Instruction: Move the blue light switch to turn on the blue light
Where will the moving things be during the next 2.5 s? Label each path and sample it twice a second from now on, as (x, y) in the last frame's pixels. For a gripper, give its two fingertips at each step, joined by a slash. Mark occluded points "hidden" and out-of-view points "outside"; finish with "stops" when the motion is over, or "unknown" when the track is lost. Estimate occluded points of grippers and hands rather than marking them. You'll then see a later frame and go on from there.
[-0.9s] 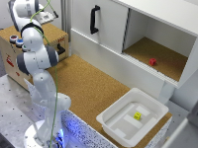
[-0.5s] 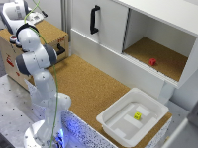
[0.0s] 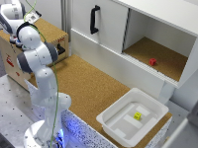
gripper: (20, 29)/(13, 35) (23, 30)/(17, 34) (21, 32)/(19, 32) (20, 33)/(20, 33) (20, 35)/(19, 35) (20, 35)/(19, 35)

